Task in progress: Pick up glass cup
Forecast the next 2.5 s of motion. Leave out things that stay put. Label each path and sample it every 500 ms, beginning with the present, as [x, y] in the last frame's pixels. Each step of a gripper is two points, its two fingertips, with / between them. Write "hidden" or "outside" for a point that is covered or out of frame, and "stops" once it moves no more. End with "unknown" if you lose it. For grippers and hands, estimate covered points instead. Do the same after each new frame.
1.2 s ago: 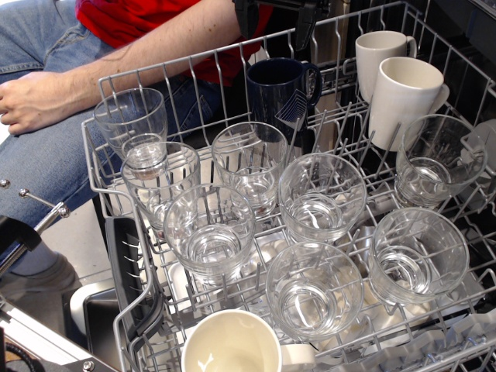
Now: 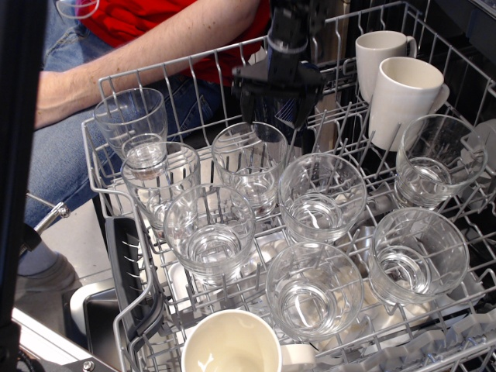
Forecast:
clear glass cup: [250, 168] [250, 168] [250, 168] [250, 168] [245, 165] [241, 163]
black robot gripper: [249, 122]/[298, 129] [257, 135]/[295, 140] [265, 147]/[292, 150] [273, 159]/[289, 161] [274, 160]/[285, 161] [272, 157]/[282, 159]

